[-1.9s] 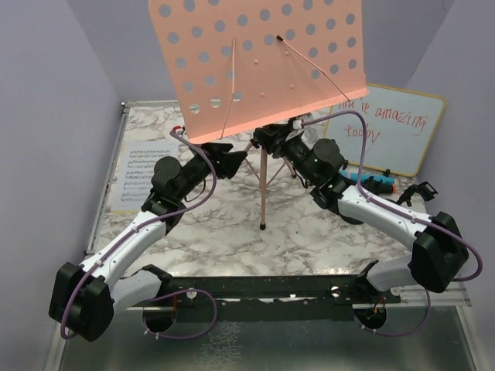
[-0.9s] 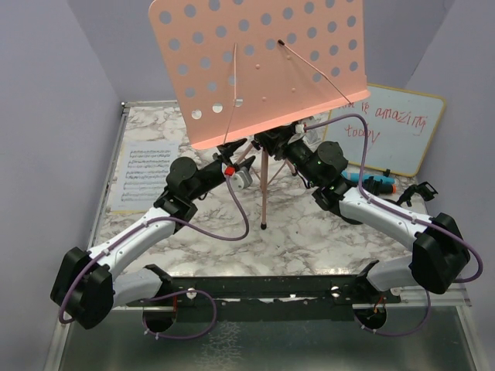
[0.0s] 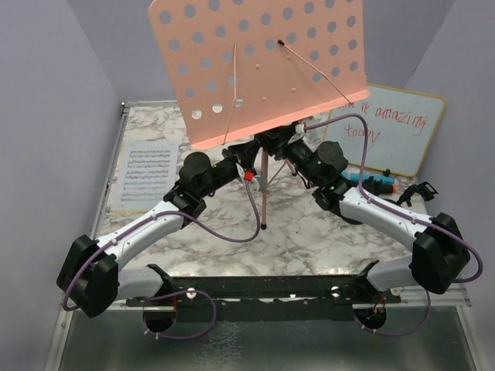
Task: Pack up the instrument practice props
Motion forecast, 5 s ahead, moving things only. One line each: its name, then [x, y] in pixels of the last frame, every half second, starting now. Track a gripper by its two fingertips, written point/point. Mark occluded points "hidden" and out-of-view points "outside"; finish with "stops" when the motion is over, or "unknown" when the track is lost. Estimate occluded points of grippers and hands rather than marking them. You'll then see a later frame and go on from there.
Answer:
robot's left gripper: [257, 142]/[259, 146] [256, 144]/[259, 146] [261, 143]/[263, 144] [257, 148]/[257, 146] [256, 165]/[259, 157] [231, 157]/[247, 167] [230, 149]/[247, 176] [241, 138]/[250, 163] [255, 139]/[258, 156] [255, 140]/[256, 147] [254, 146]/[257, 148]

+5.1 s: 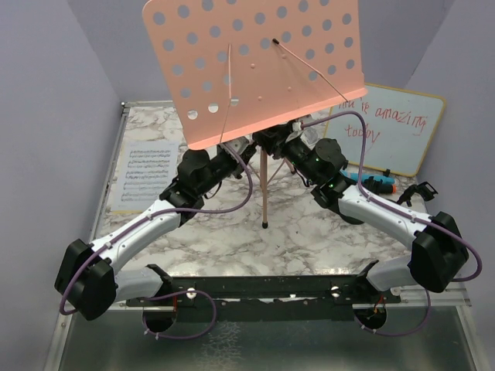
robot's left gripper: [255, 148]/[257, 150] [259, 161]/[264, 161] [243, 152]/[252, 151] [248, 142]/[255, 141] [254, 140]/[255, 139] [254, 142]/[253, 141] [239, 147]/[241, 142] [236, 154]/[251, 170] [239, 145]/[254, 164] [246, 136]/[257, 151] [252, 136]/[259, 149]

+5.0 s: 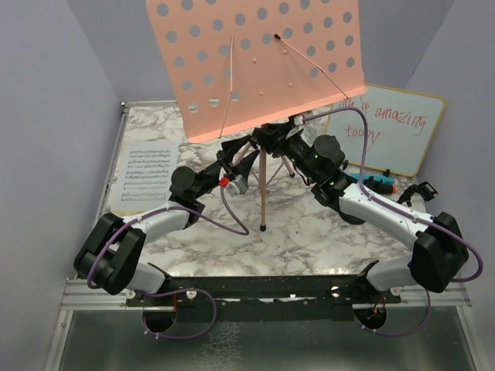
robot's left gripper: [252, 136]/[259, 149] [256, 141]/[258, 145] [255, 143]/[257, 145] [255, 145]/[255, 143] [228, 131]/[237, 133] [236, 115]/[248, 129] [253, 107]/[259, 122] [263, 109]/[265, 119] [264, 112]/[266, 116] stops
robot's right gripper: [255, 130]/[260, 127] [255, 130]/[260, 127] [254, 131]/[259, 127] [254, 131]/[259, 127] [253, 132]/[257, 129] [252, 132]/[257, 129] [251, 133]/[256, 129] [249, 132]/[253, 128] [247, 134]/[258, 126] [258, 162]/[272, 152] [260, 181]/[269, 175]

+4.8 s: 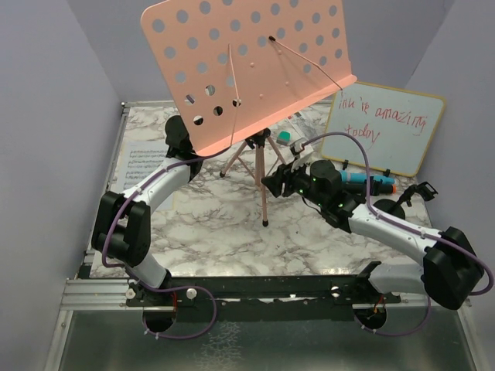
pink music stand: [249, 76] [250, 76] [250, 76] [249, 79] [247, 81] [234, 83] [216, 83] [207, 79] [206, 75] [207, 89] [212, 113]
robot's left gripper: [264, 110]/[266, 114] [264, 110]/[266, 114] [265, 110]/[267, 114] [264, 114]/[267, 118] [265, 120]/[267, 124] [257, 124]/[260, 127] [241, 118]/[244, 121] [239, 117]/[243, 120] [236, 114]/[240, 116] [236, 129]/[239, 130] [228, 146]/[232, 145]
robot's right gripper: [262, 179]/[272, 173] [258, 181]/[266, 177] [262, 178]/[263, 178] [261, 177]/[262, 176] [260, 173]/[262, 172] [256, 176]/[259, 173] [241, 162]/[254, 150] [232, 170]/[244, 158] [231, 169]/[240, 160] [235, 192]/[243, 185] [234, 205]/[242, 200]

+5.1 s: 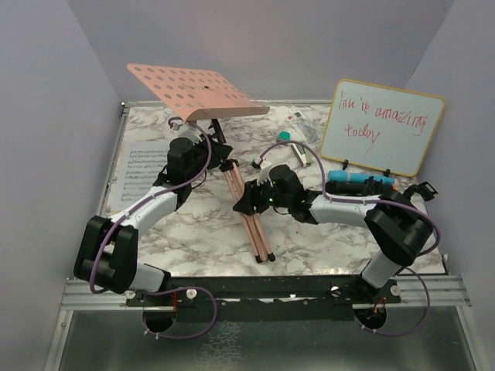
pink music stand: [213, 117] [221, 144] [228, 149] [235, 147] [235, 151] [233, 152] [239, 150] stops
robot's left gripper: [228, 148]/[232, 147] [228, 164]/[231, 162] [233, 167]/[236, 166] [242, 166]/[245, 164] [241, 166]/[246, 163] [231, 173]/[237, 167] [218, 180]/[232, 171] [168, 162]/[195, 158] [132, 176]/[163, 170] [117, 182]/[149, 174] [99, 191]/[130, 178]
robot's right gripper: [234, 207]/[242, 202] [234, 217]/[242, 214] [236, 218]/[245, 216] [241, 215]/[251, 214] [242, 210]/[253, 210] [244, 208]/[254, 207] [246, 204]/[257, 204] [243, 204]/[258, 204] [255, 181]/[280, 179] [339, 155]/[371, 163] [388, 172]/[419, 185]

